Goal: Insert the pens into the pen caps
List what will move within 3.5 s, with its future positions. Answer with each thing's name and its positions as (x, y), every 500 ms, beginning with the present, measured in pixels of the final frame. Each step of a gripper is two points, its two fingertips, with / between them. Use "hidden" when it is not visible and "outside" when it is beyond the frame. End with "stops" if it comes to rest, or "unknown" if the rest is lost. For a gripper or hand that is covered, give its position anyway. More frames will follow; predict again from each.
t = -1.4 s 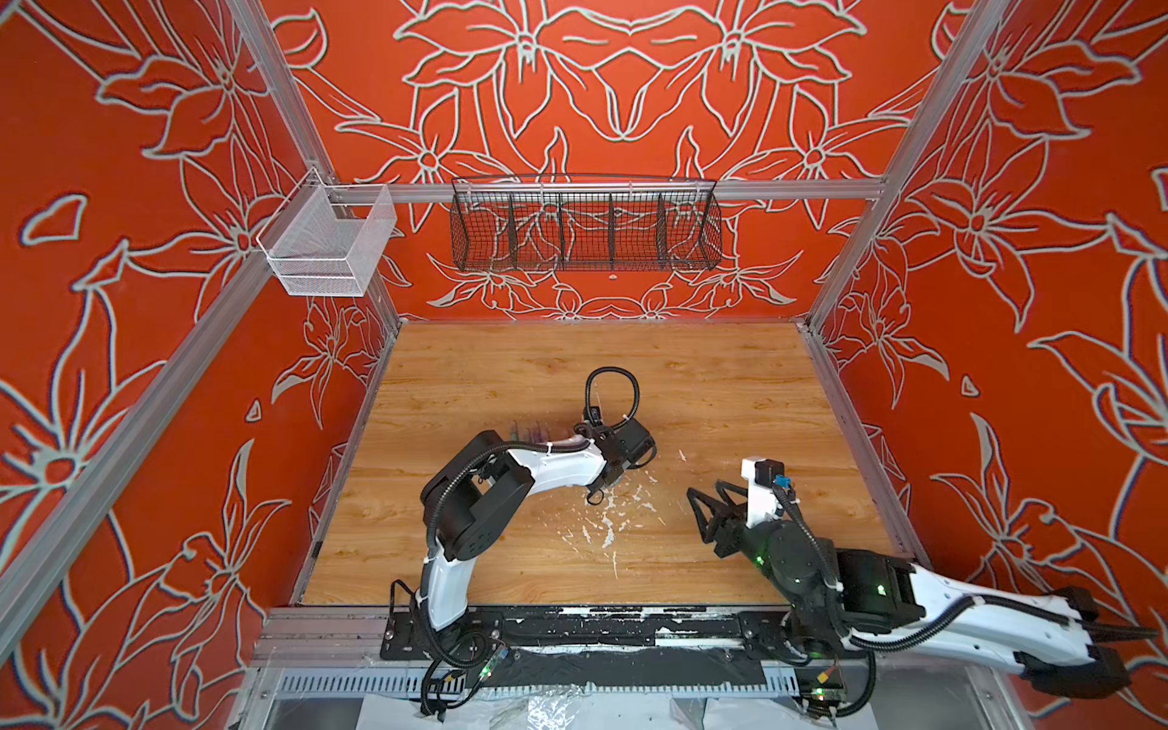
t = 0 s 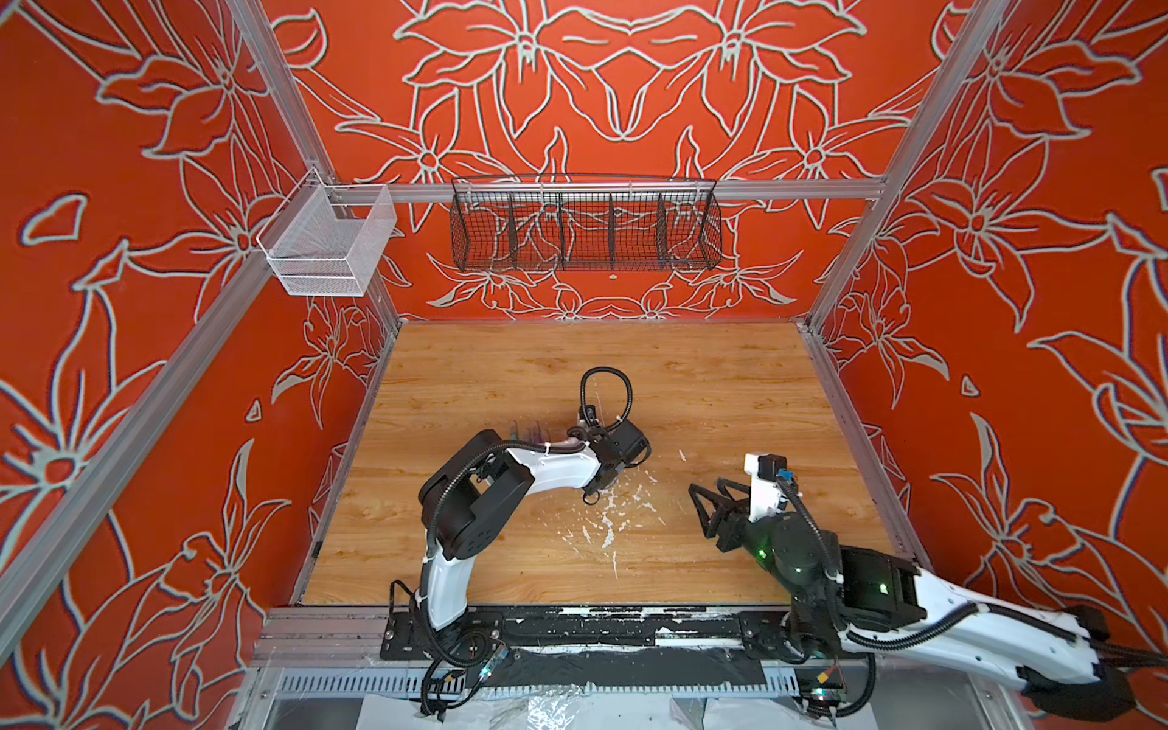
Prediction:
left gripper: (588, 443)/(615, 465) (572, 426)/(605, 442) (503, 424)/(558, 426) (429, 456)/(498, 449) (428, 450)/(493, 440) stops
right gripper: (692, 487)/(721, 480) (688, 474)/(725, 468) (691, 430)/(748, 431) (708, 398)/(777, 406) (722, 409)/(788, 414) (736, 419)/(800, 422) (745, 425)/(806, 429) (741, 431)/(799, 434)

